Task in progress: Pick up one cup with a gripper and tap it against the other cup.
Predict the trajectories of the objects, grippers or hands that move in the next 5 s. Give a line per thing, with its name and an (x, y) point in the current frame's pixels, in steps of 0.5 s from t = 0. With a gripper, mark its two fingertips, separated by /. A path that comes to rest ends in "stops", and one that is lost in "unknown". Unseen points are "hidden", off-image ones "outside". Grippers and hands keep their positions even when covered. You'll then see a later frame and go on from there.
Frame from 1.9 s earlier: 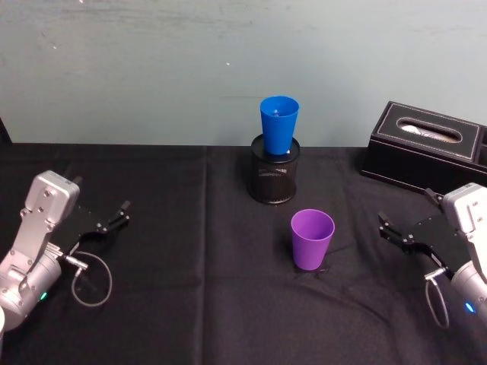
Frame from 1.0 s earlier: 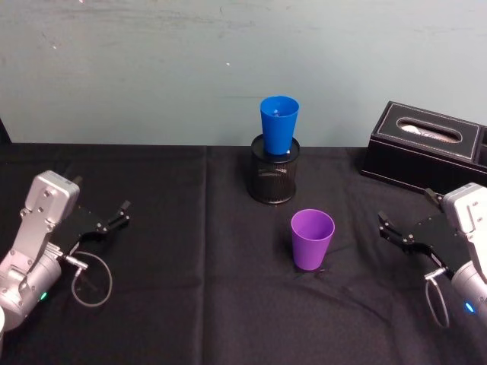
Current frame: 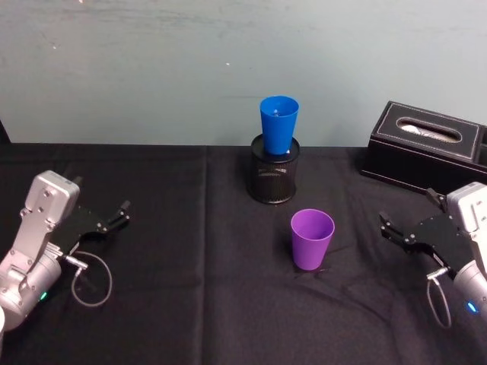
robot's right gripper: (383, 217)/(426, 195) (379, 220)/(422, 200) (363, 234)/(404, 213) (348, 244)/(388, 222) (332, 251)/(371, 228) (317, 254)/(354, 230) (308, 250)/(345, 226) (300, 246)/(336, 222) (294, 247)/(329, 222) (289, 244)/(324, 220) (290, 244)/(325, 220)

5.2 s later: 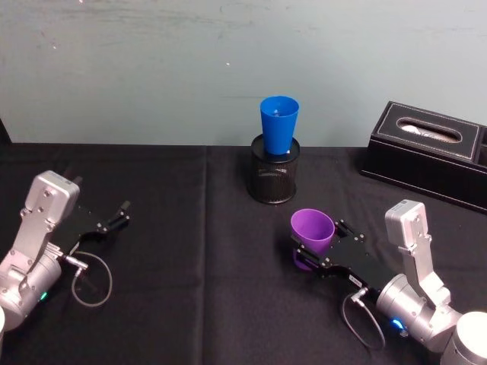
purple plastic cup: (311, 239) (311, 239) (311, 239) (312, 236) (311, 225) (313, 204) (317, 176) (319, 160) (317, 154) stops
robot's right gripper: (293, 241)/(320, 222) (294, 240)/(319, 222) (294, 240)/(320, 222) (295, 238)/(321, 221) (294, 228)/(320, 210) (295, 207)/(322, 189) (297, 176)/(326, 159) (300, 158)/(329, 143) (297, 153)/(328, 139) (299, 150)/(331, 137) (299, 149)/(331, 137)

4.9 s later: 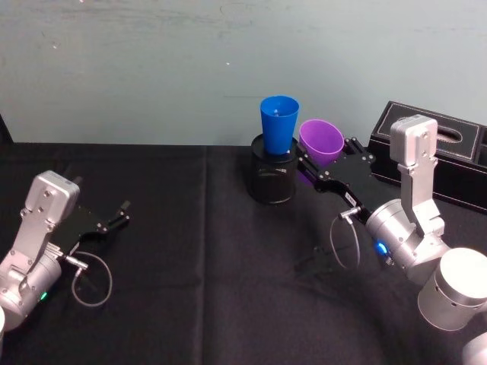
purple plastic cup: (319, 151) (318, 151) (311, 137) (307, 130) (302, 126) (299, 125) (298, 125) (298, 125) (304, 132) (309, 138) (311, 144)
robot's right gripper: (299, 149)/(331, 137) (298, 149)/(330, 136) (291, 134)/(323, 122) (286, 127)/(318, 116) (282, 122)/(314, 112) (280, 121)/(311, 111) (279, 118)/(309, 108) (278, 120)/(308, 110) (284, 128)/(315, 118) (289, 136)/(320, 124) (291, 140)/(322, 129)

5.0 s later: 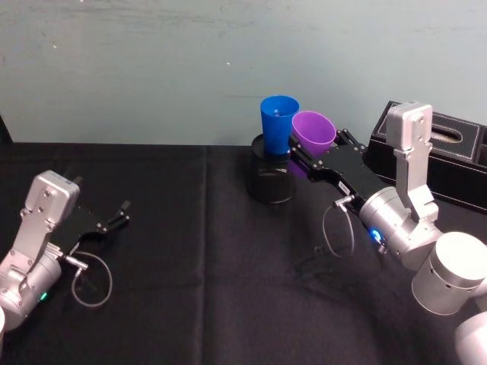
purple plastic cup: (311, 144) (311, 143) (311, 143) (316, 149) (324, 159) (330, 174) (329, 193) (325, 209) (323, 224) (323, 235) (323, 240)
robot's right gripper: (291, 140)/(322, 129) (291, 139)/(322, 128) (291, 139)/(322, 127) (289, 143)/(320, 130) (300, 153)/(331, 140) (311, 171)/(342, 158) (307, 192)/(337, 177) (305, 206)/(335, 191) (304, 222)/(333, 205) (302, 236)/(330, 220) (304, 240)/(332, 224)

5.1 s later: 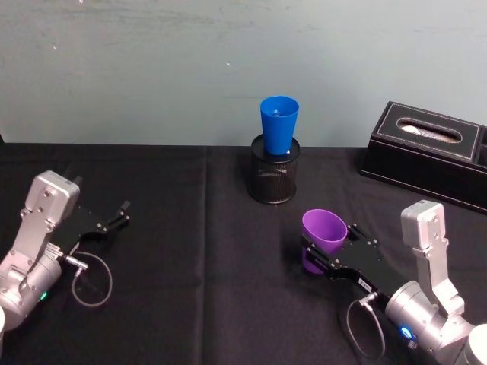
robot's right gripper: (304, 240)/(332, 224) (303, 241)/(331, 226) (299, 242)/(326, 226) (298, 242)/(326, 226) (294, 246)/(331, 225) (294, 242)/(332, 219) (297, 231)/(336, 208) (297, 231)/(336, 207) (309, 221)/(350, 202) (333, 206)/(376, 195) (348, 205)/(394, 198)

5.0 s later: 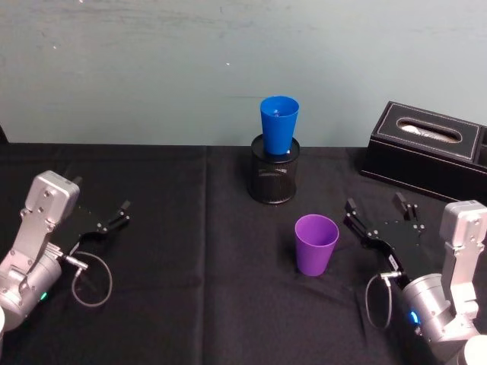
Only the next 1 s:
robot's right gripper: (348, 205)/(394, 198) (355, 208)/(401, 203) (355, 217)/(400, 214)

